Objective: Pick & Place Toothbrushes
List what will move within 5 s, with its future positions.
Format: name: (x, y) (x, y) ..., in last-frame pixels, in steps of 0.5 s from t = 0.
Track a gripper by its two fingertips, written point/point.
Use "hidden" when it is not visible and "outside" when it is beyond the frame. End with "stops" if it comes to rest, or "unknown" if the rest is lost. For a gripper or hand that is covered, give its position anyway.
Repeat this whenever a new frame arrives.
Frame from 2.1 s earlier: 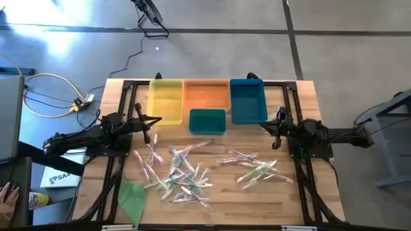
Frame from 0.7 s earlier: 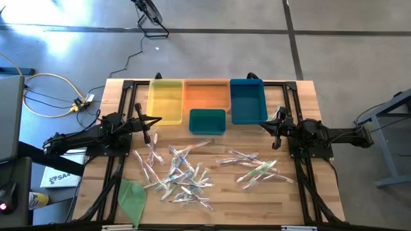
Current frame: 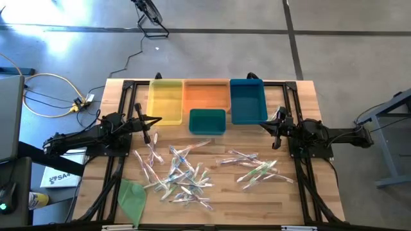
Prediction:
robot's left gripper: (163, 120)/(163, 120) (163, 120)/(163, 120) (163, 120)/(163, 120) (163, 120)/(163, 120) (163, 120)/(163, 120) (163, 120)/(163, 120) (163, 120)/(163, 120) (163, 120)/(163, 120) (162, 121)/(162, 121) (165, 117)/(165, 117) (170, 105)/(170, 105)
robot's right gripper: (259, 123)/(259, 123) (259, 123)/(259, 123) (259, 123)/(259, 123) (259, 123)/(259, 123) (259, 123)/(259, 123) (259, 123)/(259, 123) (259, 123)/(259, 123) (259, 124)/(259, 124) (259, 125)/(259, 125) (257, 119)/(257, 119) (261, 106)/(261, 106)

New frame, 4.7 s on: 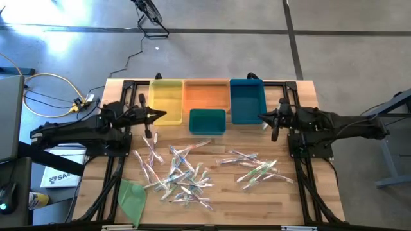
robot's right gripper: (258, 115)/(258, 115) (257, 104)/(257, 104) (245, 109)/(245, 109) (243, 108)/(243, 108) (245, 103)/(245, 103) (246, 108)/(246, 108) (237, 121)/(237, 120) (244, 142)/(244, 141) (246, 146)/(246, 144) (242, 153)/(243, 146) (240, 155)/(241, 150)

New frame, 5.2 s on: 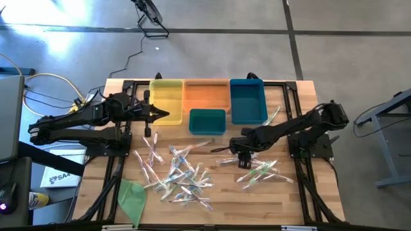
wrapped purple toothbrush: (249, 158) (248, 158) (247, 158) (247, 158) (246, 153) (245, 148) (245, 137) (240, 126) (238, 114) stops
robot's left gripper: (170, 114)/(170, 114) (170, 115)/(170, 115) (170, 115)/(170, 115) (170, 115)/(170, 115) (169, 115)/(169, 115) (169, 115)/(169, 115) (170, 115)/(170, 115) (170, 114)/(170, 114) (170, 105)/(170, 105) (170, 95)/(170, 95) (175, 98)/(175, 98)
robot's right gripper: (240, 155)/(241, 149) (241, 158)/(242, 152) (241, 158)/(242, 154) (242, 157)/(242, 157) (242, 159)/(242, 158) (239, 152)/(239, 151) (239, 133)/(239, 133) (234, 120)/(234, 120) (234, 108)/(234, 107) stops

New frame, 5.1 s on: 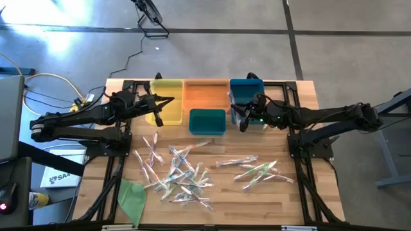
wrapped purple toothbrush: (234, 112) (227, 109) (232, 101) (242, 94) (246, 98) (245, 101) (247, 103) (245, 105) stops
robot's right gripper: (231, 105)/(231, 105) (222, 102)/(222, 101) (230, 91)/(231, 91) (241, 86)/(241, 86) (242, 92)/(242, 91) (242, 97)/(242, 96) (244, 98)/(246, 97) (243, 97)/(246, 95) (236, 93)/(237, 92) (231, 101)/(231, 101) (228, 103)/(228, 103)

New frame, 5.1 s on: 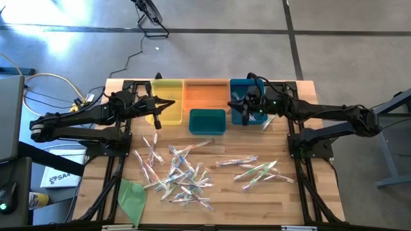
robot's right gripper: (227, 104)/(227, 104) (226, 110)/(226, 110) (225, 117)/(225, 117) (227, 121)/(227, 121) (230, 118)/(230, 118) (234, 127)/(234, 127) (240, 144)/(240, 144) (241, 145)/(241, 145) (251, 150)/(251, 150) (251, 155)/(251, 155) (250, 156)/(250, 154)

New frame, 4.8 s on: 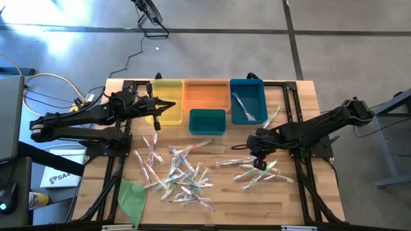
wrapped blue toothbrush: (237, 161) (237, 161) (239, 162) (242, 161) (242, 159) (242, 159) (241, 159) (237, 157) (229, 148) (220, 133) (219, 122)
robot's right gripper: (251, 154)/(251, 154) (248, 160)/(249, 155) (247, 162)/(248, 157) (247, 162)/(247, 159) (247, 161)/(247, 161) (247, 161)/(247, 161) (246, 162)/(246, 162) (244, 160)/(244, 160) (234, 152)/(234, 151) (224, 140)/(224, 139) (219, 118)/(219, 118)

